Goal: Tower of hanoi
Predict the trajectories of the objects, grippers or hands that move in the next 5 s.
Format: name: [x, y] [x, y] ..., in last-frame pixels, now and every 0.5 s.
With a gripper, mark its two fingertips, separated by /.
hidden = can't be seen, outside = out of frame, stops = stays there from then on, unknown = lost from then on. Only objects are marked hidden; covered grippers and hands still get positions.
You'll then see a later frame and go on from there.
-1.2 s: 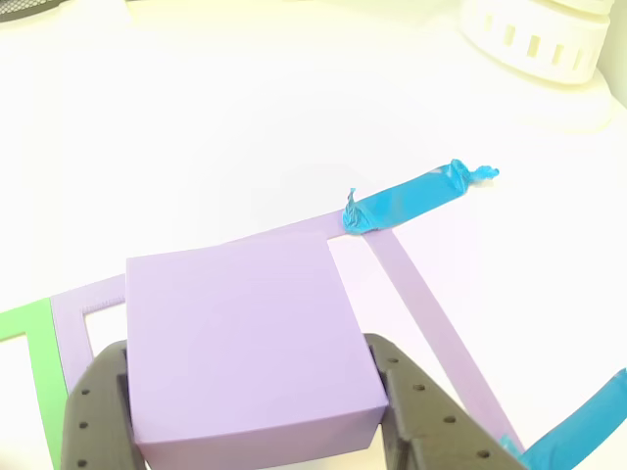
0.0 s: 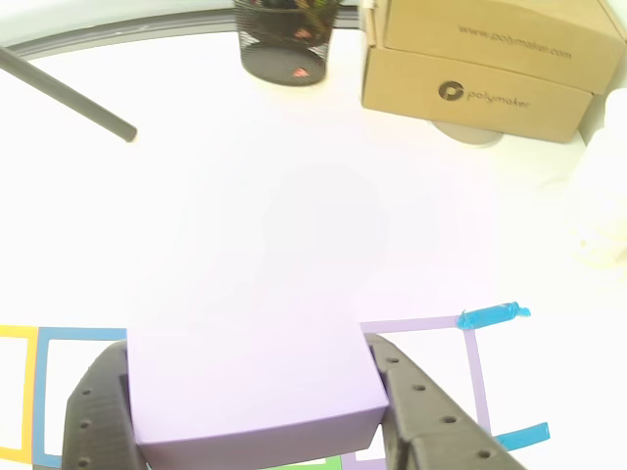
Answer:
purple square block: [251, 353] [251, 353] [251, 353] [251, 353] [251, 353] [251, 352] [249, 347] [230, 346] [263, 420] [239, 407] [181, 316]
black robot gripper: [122, 343]/[368, 335] [122, 343]/[368, 335] [122, 343]/[368, 335] [122, 343]/[368, 335] [122, 343]/[368, 335] [122, 343]/[368, 335] [122, 343]/[368, 335] [96, 347]/[365, 336] [58, 356]/[364, 336] [242, 343]/[364, 336] [298, 340]/[363, 336]

